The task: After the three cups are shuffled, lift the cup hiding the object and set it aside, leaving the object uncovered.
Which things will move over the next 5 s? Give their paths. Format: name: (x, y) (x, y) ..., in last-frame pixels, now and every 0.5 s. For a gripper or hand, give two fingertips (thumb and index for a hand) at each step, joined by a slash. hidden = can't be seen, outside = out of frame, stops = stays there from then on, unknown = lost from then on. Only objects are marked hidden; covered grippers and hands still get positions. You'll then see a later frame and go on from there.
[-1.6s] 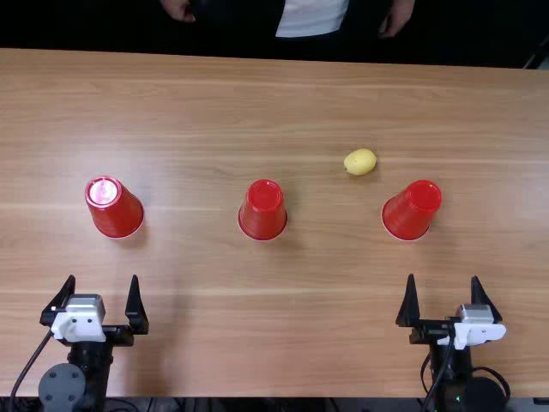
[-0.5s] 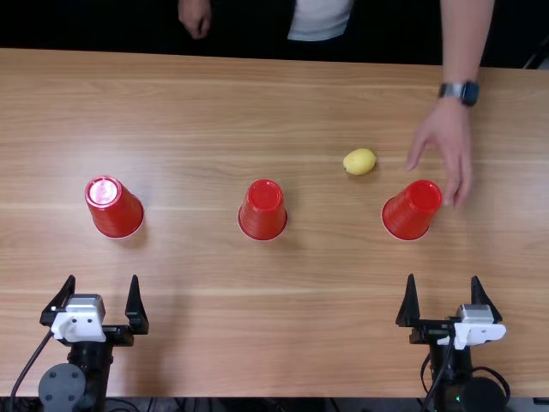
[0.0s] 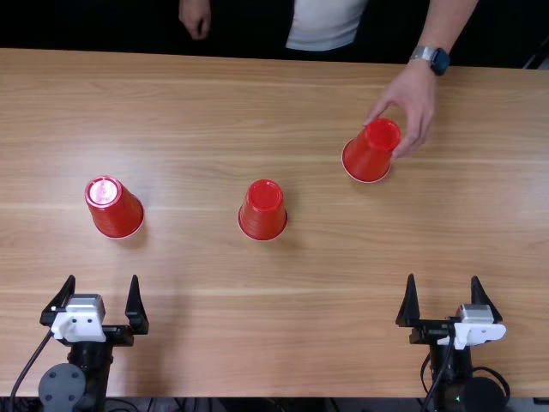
red plastic cup: (371, 151) (384, 175) (398, 199) (408, 221) (400, 232) (340, 242) (252, 226) (260, 215) stops
red plastic cup: (262, 210) (262, 210) (262, 210) (264, 207) (274, 192) (325, 177) (390, 195) (383, 215) (383, 213) (329, 192) (190, 168)
red plastic cup: (114, 208) (114, 208) (114, 208) (114, 208) (114, 208) (114, 208) (114, 208) (114, 208) (115, 212) (188, 240) (359, 257)
hand on the left: (205, 34)/(197, 39) (208, 33)/(201, 37) (211, 31)/(205, 36) (217, 43)/(215, 51) (236, 108)/(250, 128) (279, 145)/(318, 163) (354, 161)/(388, 180) (310, 161)/(323, 179) (189, 130)/(174, 159) (187, 188)/(185, 224) (326, 222)/(355, 247)
hand on the right: (365, 124)/(395, 156) (379, 144)/(415, 174) (394, 164)/(435, 192) (404, 180)/(446, 207) (393, 177)/(417, 214) (331, 177)/(343, 222) (238, 158)/(248, 206) (277, 145)/(291, 185) (362, 142)/(375, 173) (328, 150)/(336, 178) (189, 127)/(186, 151)

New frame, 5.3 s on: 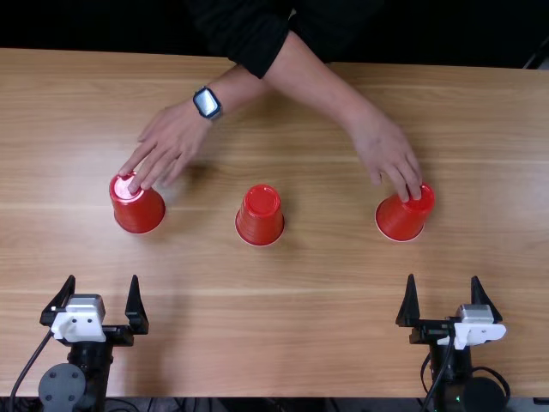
hand on the left: (377, 183)/(406, 201) (336, 119)/(357, 123) (233, 37)/(235, 38) (194, 10)/(186, 10) (194, 7)/(186, 7) (194, 11)/(185, 9) (192, 16)/(183, 14) (193, 17)/(184, 15) stops
hand on the right: (140, 139)/(121, 173) (192, 75)/(172, 95) outside (384, 38)/(386, 45) (378, 31)/(374, 37) (382, 23)/(380, 28) (380, 34)/(379, 39) (379, 39)/(377, 45) stops
robot's left gripper: (77, 275)/(136, 276) (77, 276)/(136, 276) (77, 275)/(136, 276) (77, 275)/(136, 276) (69, 275)/(131, 276) (44, 257)/(115, 257) (34, 266)/(108, 265) (39, 289)/(111, 286) (41, 287)/(113, 284) stops
robot's right gripper: (412, 274)/(473, 275) (412, 274)/(473, 275) (412, 274)/(473, 275) (412, 274)/(473, 275) (421, 272)/(486, 273) (440, 257)/(511, 258) (439, 258)/(508, 257) (403, 283)/(466, 273) (387, 268)/(449, 252) (314, 230)/(369, 203) (265, 217)/(313, 187)

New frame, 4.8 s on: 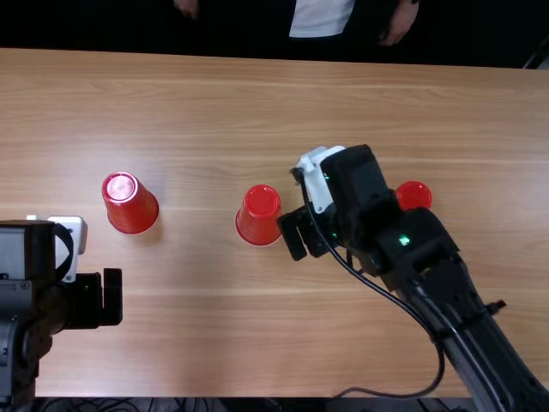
red plastic cup: (260, 215) (260, 215) (260, 216) (259, 216) (258, 217) (256, 195) (298, 207) (308, 233) (313, 261) (314, 267) (314, 268)
hand on the left: (196, 17)/(187, 15) (195, 20)/(186, 19) (195, 20)/(186, 18) (195, 20)/(186, 18) (195, 20)/(186, 19) (195, 21)/(186, 19) (195, 24)/(186, 23) (194, 27)/(185, 24) stops
robot's right gripper: (277, 223)/(327, 193) (249, 215)/(295, 185) (238, 217)/(282, 188) (241, 221)/(277, 197) (246, 218)/(271, 202) (251, 199)/(279, 180) (301, 215)/(333, 197) (313, 262)/(341, 247) (306, 268)/(338, 250) (298, 261)/(340, 238) (345, 241)/(401, 221)

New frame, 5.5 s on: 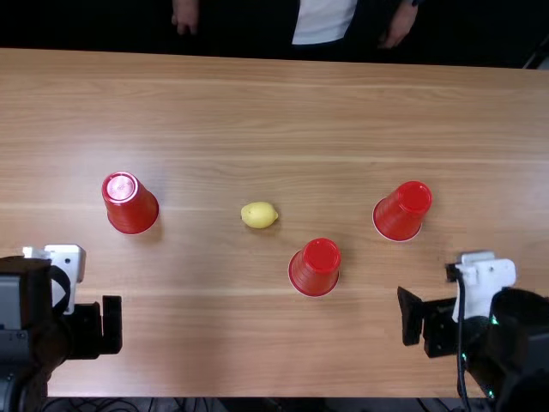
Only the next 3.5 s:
hand on the left: (194, 33)/(183, 33) (195, 30)/(186, 29) (197, 29)/(188, 27) (197, 28)/(188, 27) (199, 26)/(190, 25) (198, 27)/(189, 27) (197, 31)/(188, 31) (196, 36)/(186, 36)
robot's left gripper: (44, 305)/(115, 303) (47, 325)/(117, 324) (55, 317)/(122, 317) (68, 311)/(130, 310) (76, 268)/(136, 269) (82, 272)/(140, 274) stops
robot's right gripper: (400, 288)/(463, 278) (418, 323)/(484, 320) (432, 338)/(500, 342) (425, 331)/(490, 335) (431, 276)/(497, 280) (415, 273)/(474, 276) stops

